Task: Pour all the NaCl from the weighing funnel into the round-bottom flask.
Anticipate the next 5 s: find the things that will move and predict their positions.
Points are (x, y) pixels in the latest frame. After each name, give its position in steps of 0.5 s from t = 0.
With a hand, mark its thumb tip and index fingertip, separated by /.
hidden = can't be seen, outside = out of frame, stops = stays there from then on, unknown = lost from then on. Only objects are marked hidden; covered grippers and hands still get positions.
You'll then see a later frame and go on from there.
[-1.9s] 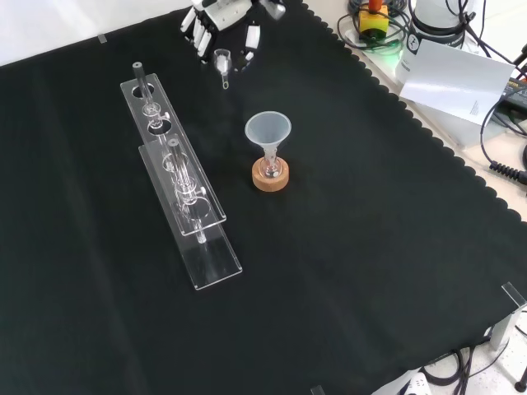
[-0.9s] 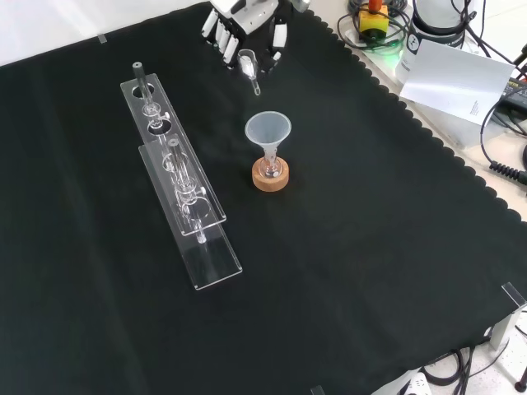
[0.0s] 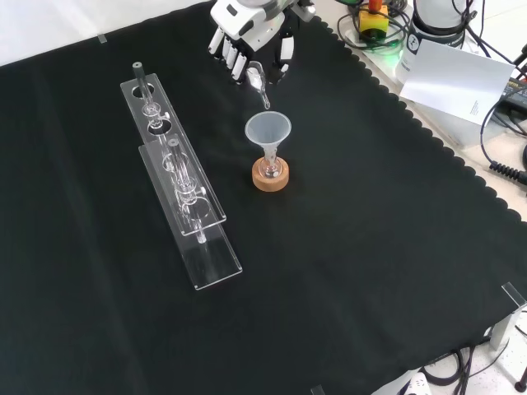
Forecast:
glass weighing funnel: (258, 81) (260, 84) (262, 85) (261, 86) (260, 86) (261, 89) (261, 90) (261, 92) stops
five-fingered robot hand: (271, 82)/(241, 82) (273, 84)/(244, 85) (275, 85)/(245, 88) (274, 85)/(244, 89) (273, 86)/(244, 90) (274, 86)/(245, 92) (274, 87)/(245, 94) (274, 88)/(244, 95) stops

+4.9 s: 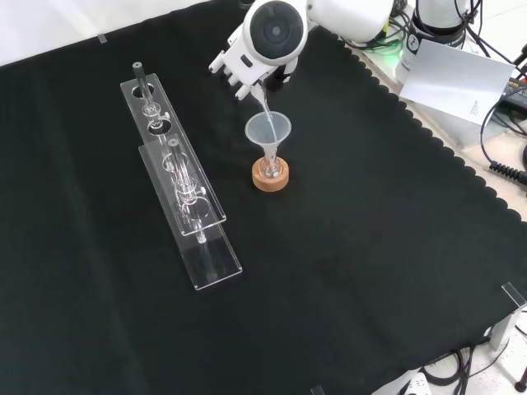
glass weighing funnel: (261, 95) (261, 96) (261, 97) (261, 97) (263, 98) (265, 101) (266, 102) stops
five-fingered robot hand: (273, 90)/(244, 99) (273, 90)/(244, 100) (273, 91)/(245, 101) (274, 91)/(245, 101) (275, 92)/(247, 103) (277, 94)/(249, 106) (278, 96)/(249, 108) stops

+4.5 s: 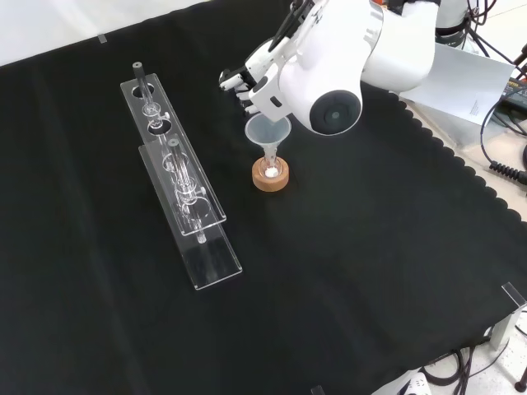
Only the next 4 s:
glass weighing funnel: (268, 102) (268, 105) (269, 106) (269, 107) (270, 106) (268, 102) (262, 96) (257, 90) (247, 82)
five-fingered robot hand: (281, 96)/(251, 110) (281, 98)/(250, 112) (281, 100)/(250, 112) (281, 100)/(250, 113) (281, 99)/(250, 113) (280, 96)/(250, 109) (275, 90)/(245, 103) (270, 83)/(239, 93) (261, 76)/(229, 81)

